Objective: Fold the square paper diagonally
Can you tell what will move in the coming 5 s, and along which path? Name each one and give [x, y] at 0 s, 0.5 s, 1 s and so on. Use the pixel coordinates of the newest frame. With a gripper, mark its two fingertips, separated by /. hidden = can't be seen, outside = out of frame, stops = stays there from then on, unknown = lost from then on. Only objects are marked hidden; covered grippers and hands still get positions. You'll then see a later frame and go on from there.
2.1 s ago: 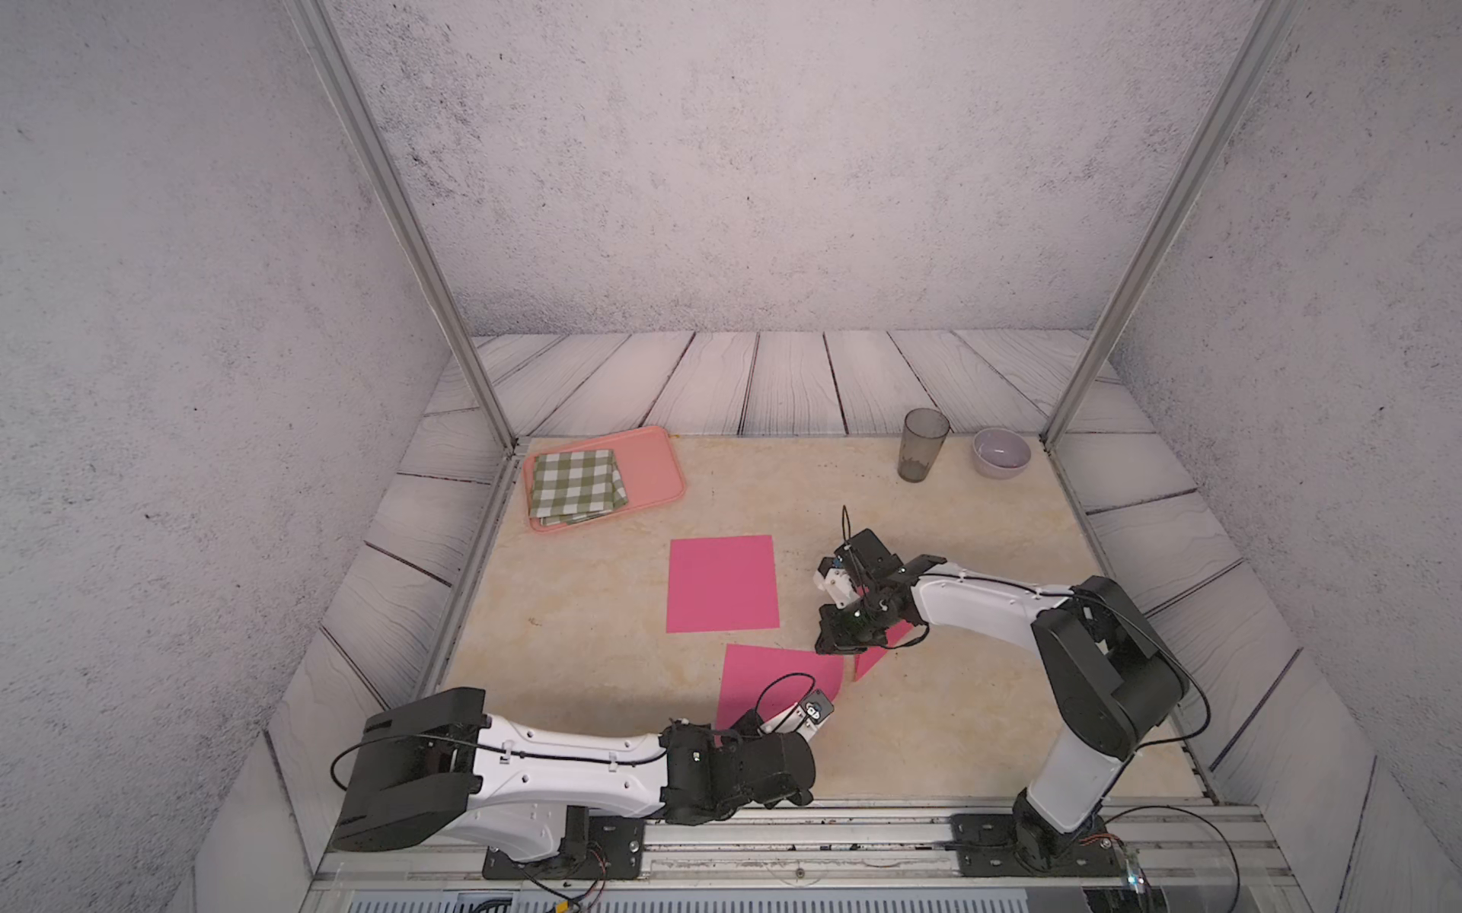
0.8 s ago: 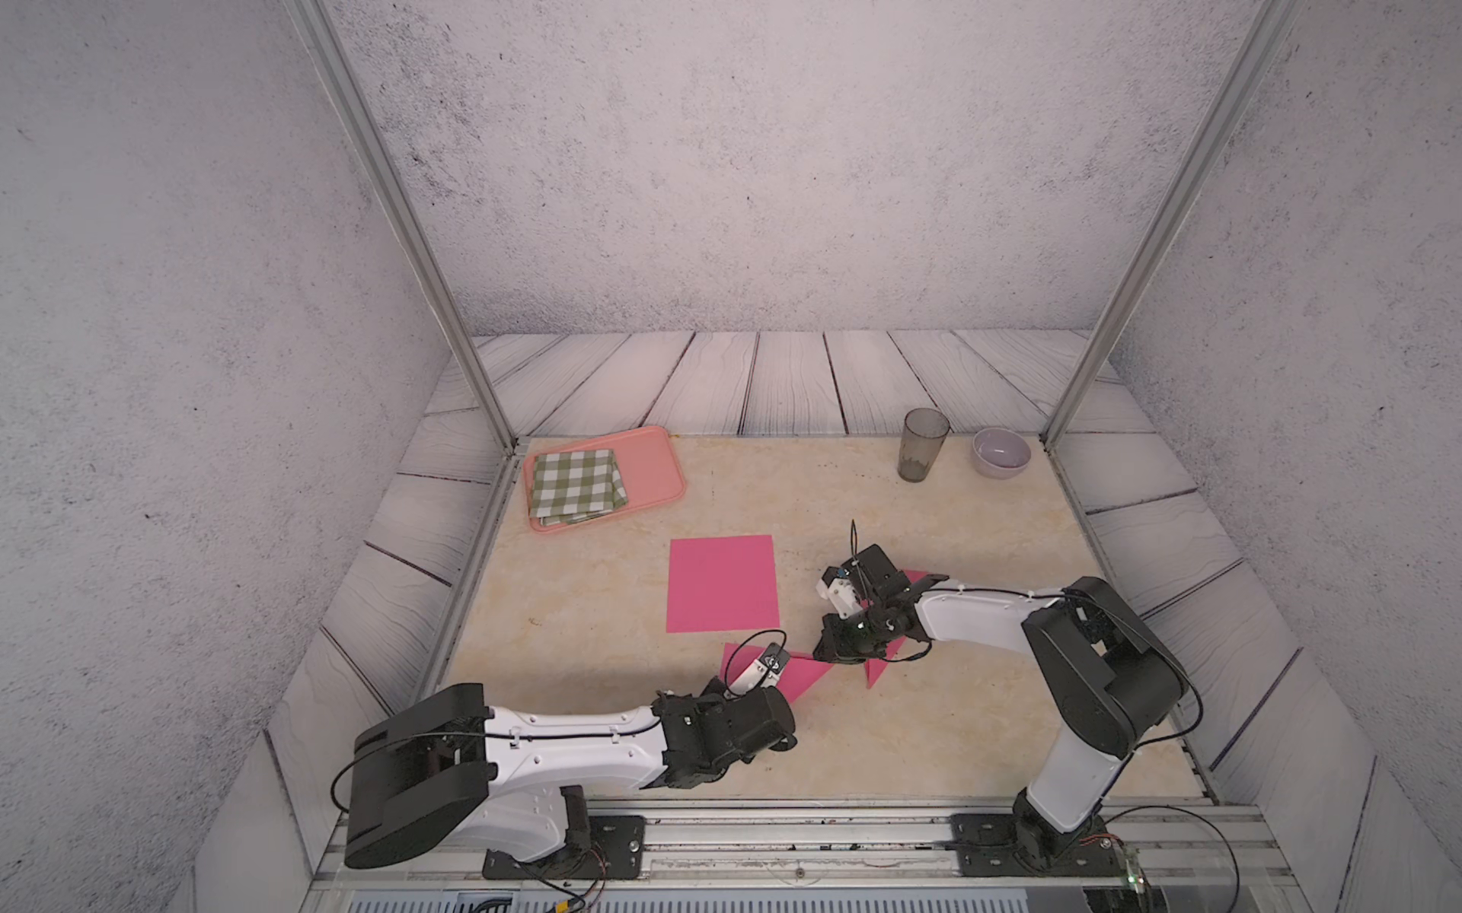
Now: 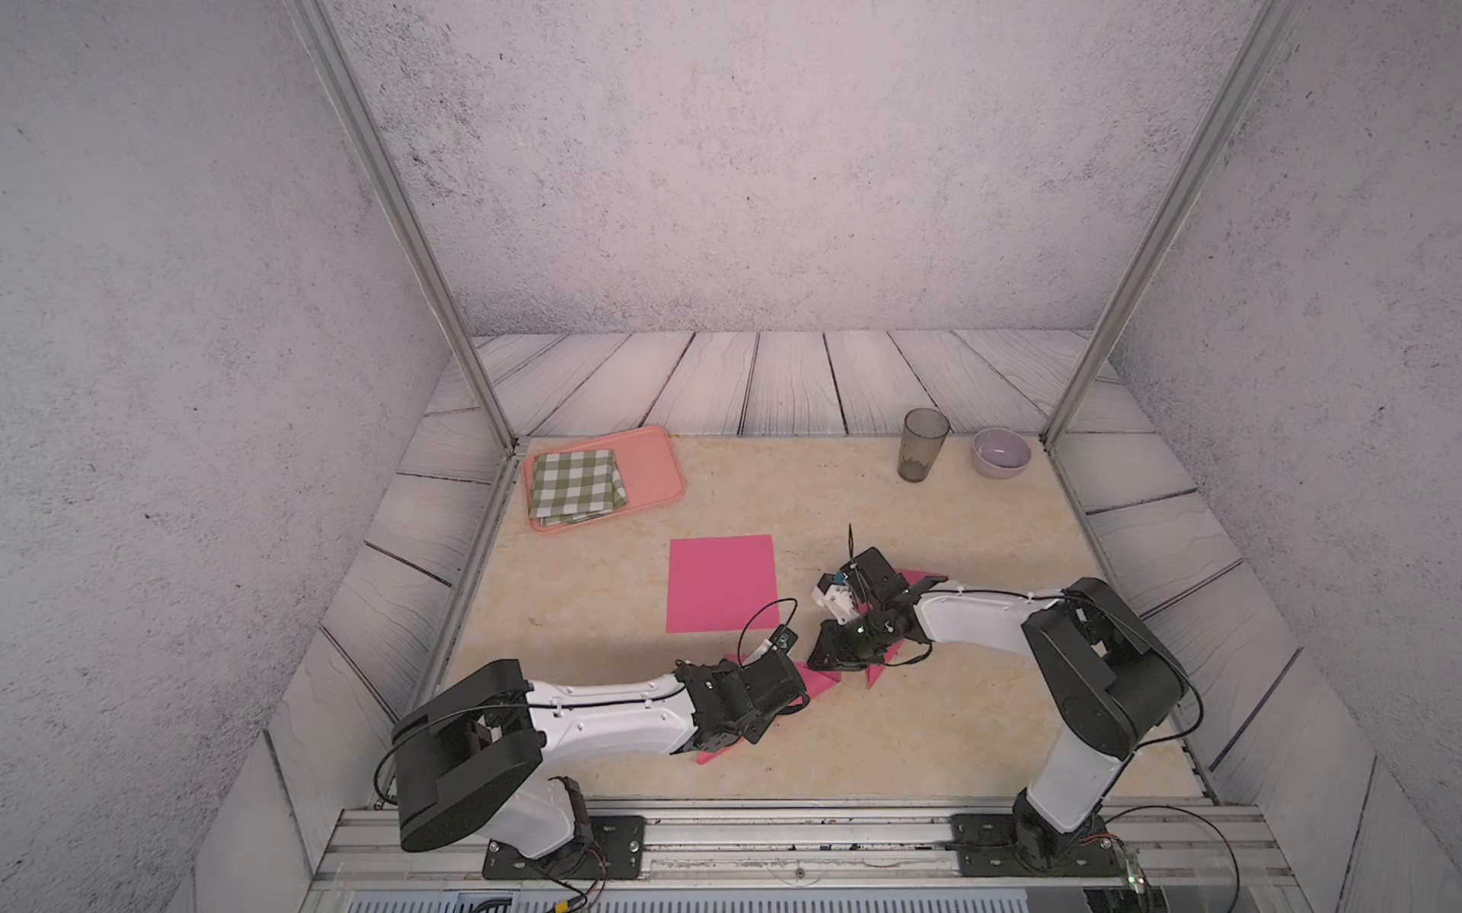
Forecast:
robot's right gripper: [810, 666]/[816, 666] [807, 653]/[823, 652] [792, 654]/[808, 649] [776, 673]/[790, 664] [778, 675]/[791, 665] [781, 675]/[787, 670] [787, 670]/[789, 668] [791, 666]/[791, 666] [792, 668]/[808, 657] [791, 681]/[808, 668] [791, 676]/[800, 668]

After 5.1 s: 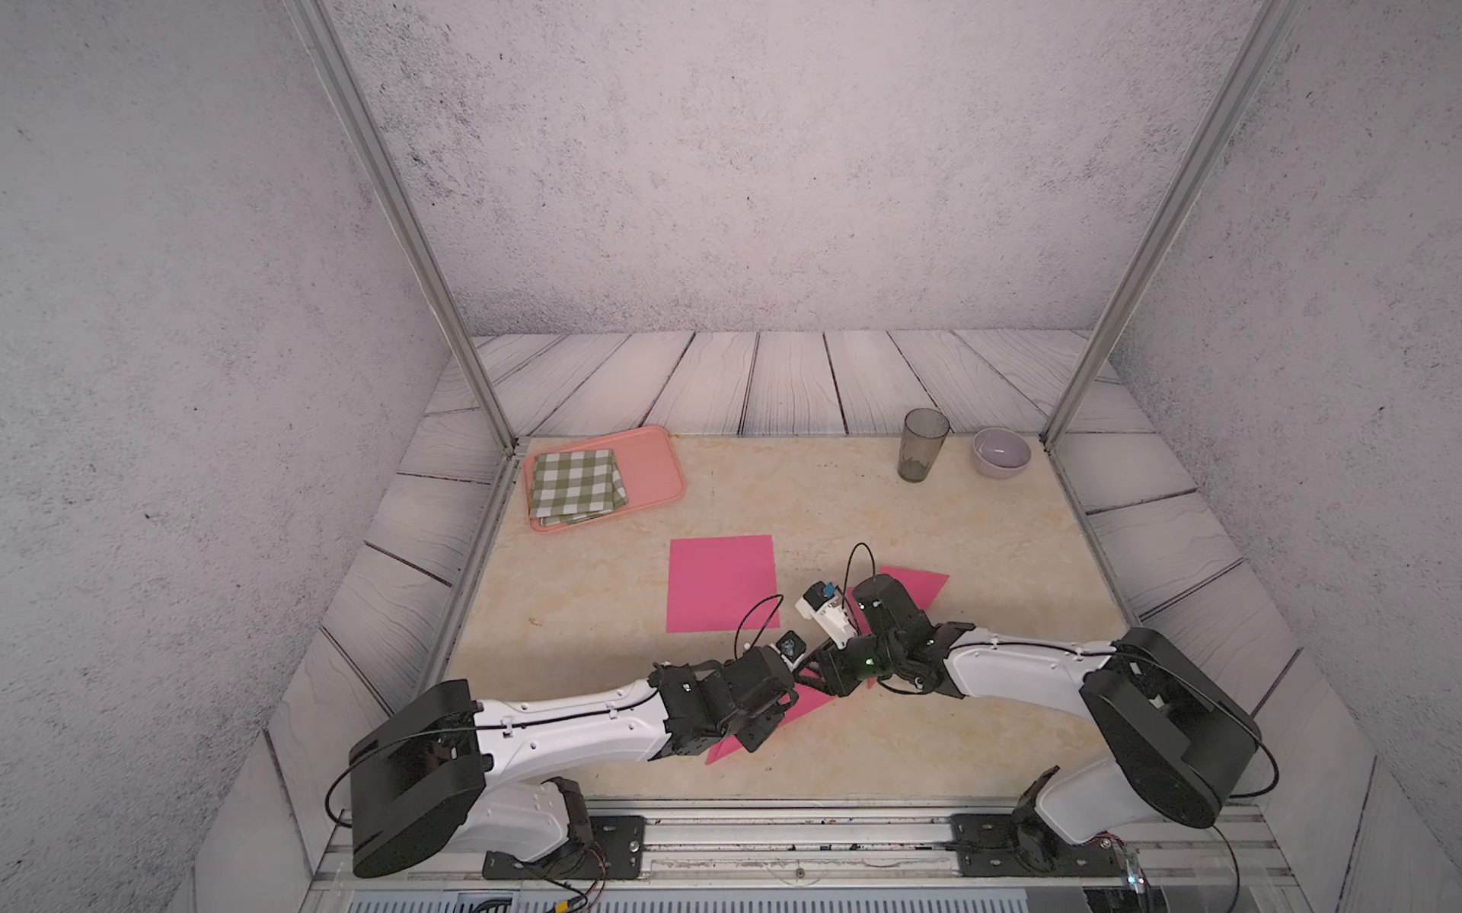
robot's left gripper: [765, 694]/[766, 695] [764, 695]/[765, 696] [753, 673]/[768, 688] [715, 655]/[750, 676] [681, 677]/[715, 685] [703, 703]/[732, 710] [724, 738]/[752, 751] [718, 718]/[753, 733] [735, 714]/[765, 731] [742, 706]/[772, 722] [761, 699]/[787, 715]

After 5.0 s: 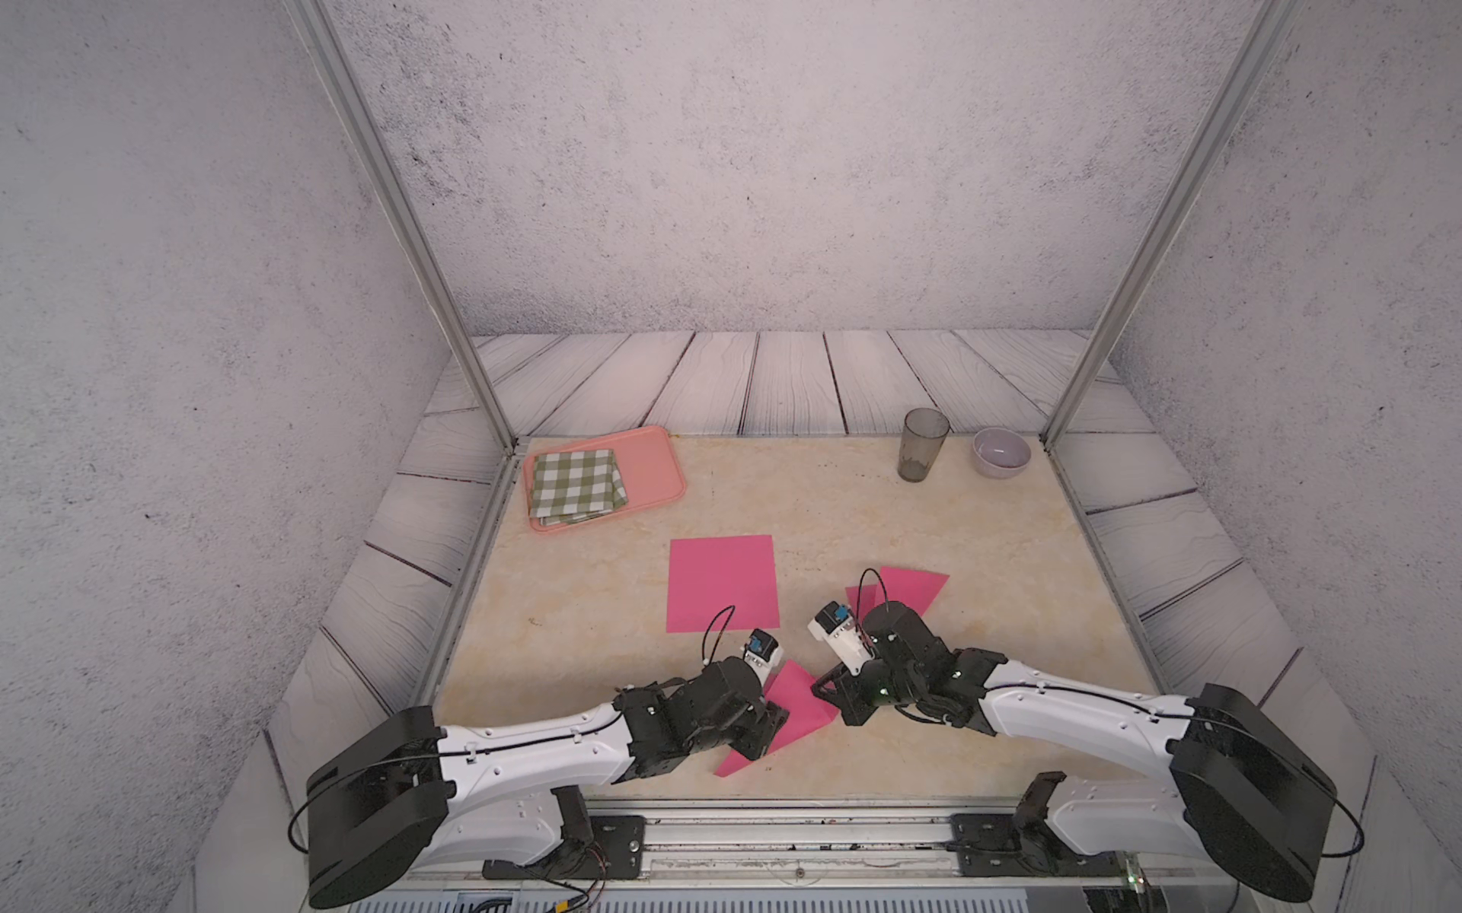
robot's left gripper: [762, 699]/[786, 714] [782, 698]/[793, 706] [788, 705]/[789, 705] [781, 710]/[781, 710] [766, 722]/[766, 723] [758, 723]/[759, 723] [752, 710]/[752, 710] [756, 712]/[756, 713] [754, 713]/[755, 714] [761, 718]/[761, 719] [763, 721]/[763, 722]
robot's right gripper: [813, 691]/[814, 690] [813, 691]/[814, 690] [810, 693]/[819, 685] [826, 672]/[838, 663] [812, 678]/[817, 675] [815, 692]/[817, 691] [825, 690]/[826, 690] [837, 691]/[840, 691] [808, 668]/[811, 667] [757, 673]/[759, 671] [741, 701]/[743, 699]

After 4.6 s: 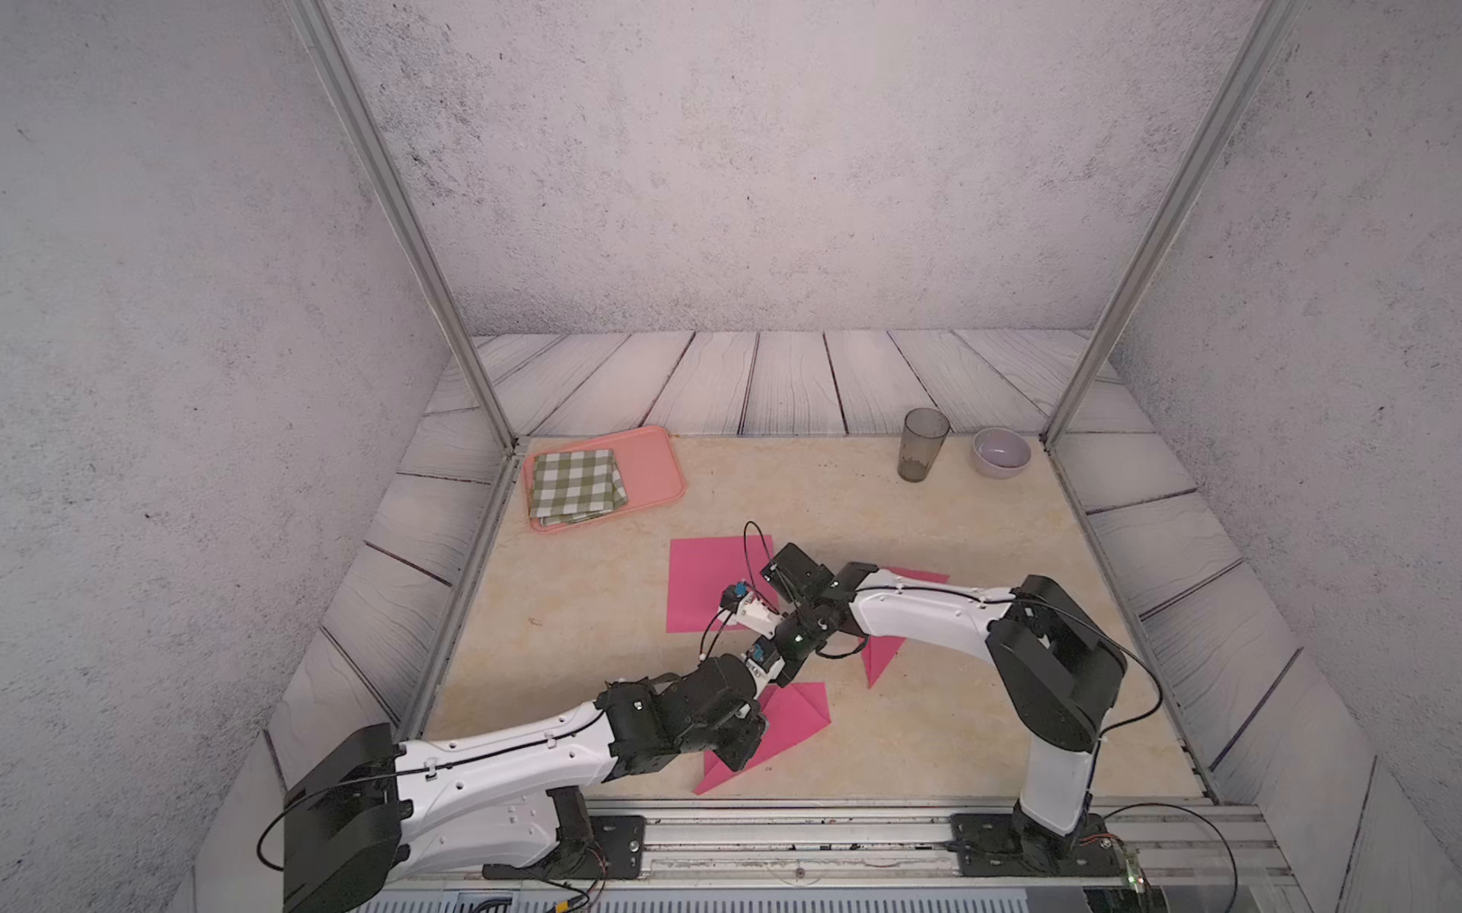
pink square paper: [761, 724] [761, 724] [768, 714] [770, 710] [772, 706] [774, 707] [774, 705] [776, 701] [779, 698] stops
robot's left gripper: [762, 719]/[763, 720] [763, 719]/[763, 720] [748, 713]/[749, 714] [736, 702]/[736, 702] [741, 687]/[742, 687] [750, 695]/[750, 696] [748, 690]/[748, 690] [749, 690]/[749, 690] [753, 688]/[754, 689] [753, 684]/[753, 685] [759, 670]/[759, 671]
robot's right gripper: [745, 683]/[747, 680] [744, 700]/[745, 698] [762, 680]/[762, 679] [775, 679]/[776, 678] [776, 679]/[779, 676] [778, 678]/[783, 675] [784, 682]/[799, 673] [795, 677]/[812, 667] [796, 693]/[814, 683] [796, 695]/[816, 685] [812, 677]/[840, 665]

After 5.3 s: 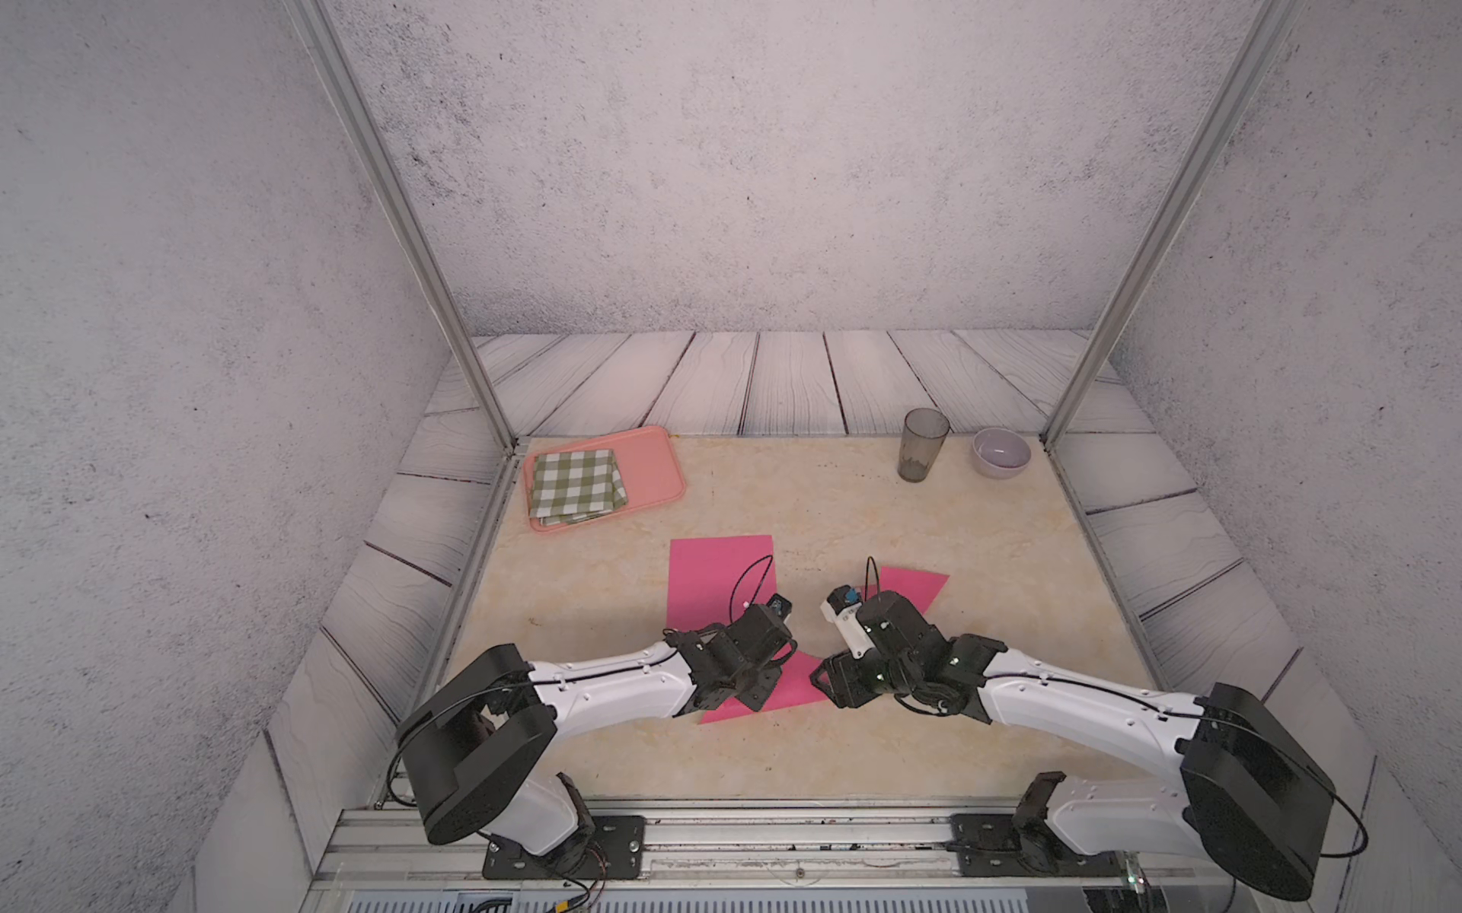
robot's left gripper: [758, 665]/[758, 666] [764, 668]/[764, 669] [765, 669]/[766, 670] [749, 665]/[770, 679] [746, 626]/[776, 642] [758, 683]/[758, 683] [774, 686]/[774, 686] [763, 693]/[764, 693] [711, 701]/[711, 701] [699, 681]/[699, 681] [766, 682]/[766, 682]
robot's right gripper: [812, 678]/[838, 666] [807, 676]/[822, 670] [804, 692]/[814, 689] [799, 685]/[808, 683] [796, 680]/[804, 679] stops

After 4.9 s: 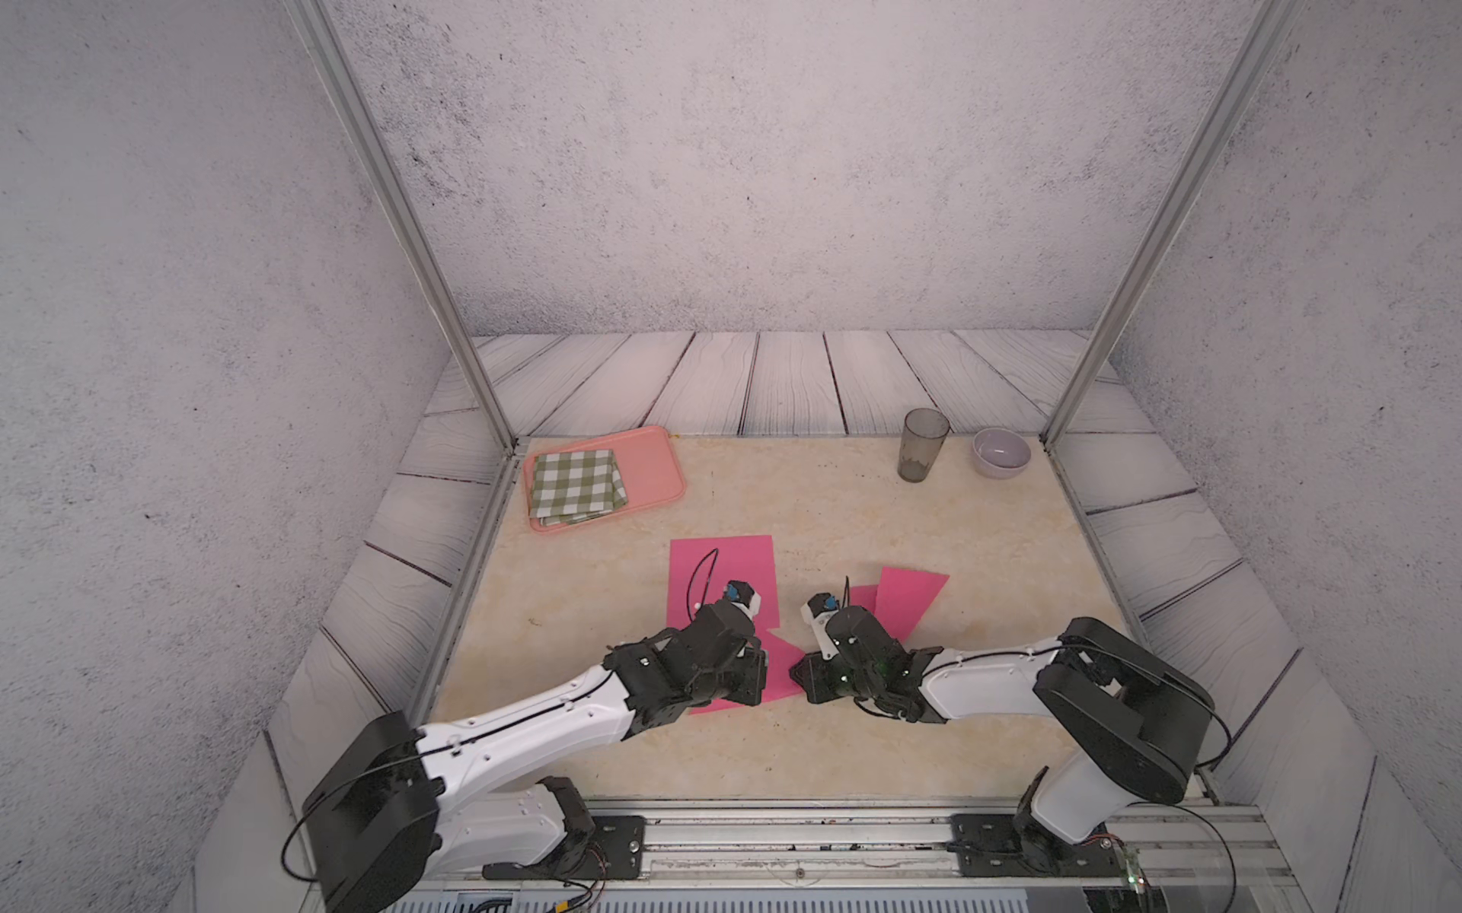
robot's left gripper: [764, 665]/[764, 665] [767, 690]/[767, 690] [750, 693]/[750, 693] [746, 694]/[746, 694] [738, 695]/[738, 695] [739, 694]/[739, 694] [744, 685]/[745, 685] [745, 685]/[745, 685] [732, 692]/[733, 692] [727, 693]/[727, 693] [707, 702]/[707, 702]
robot's right gripper: [794, 673]/[799, 672] [792, 670]/[797, 669] [793, 671]/[798, 670] [798, 672]/[803, 671] [798, 672]/[804, 671] [806, 676]/[815, 675] [835, 682]/[848, 678] [796, 692]/[807, 689] stops

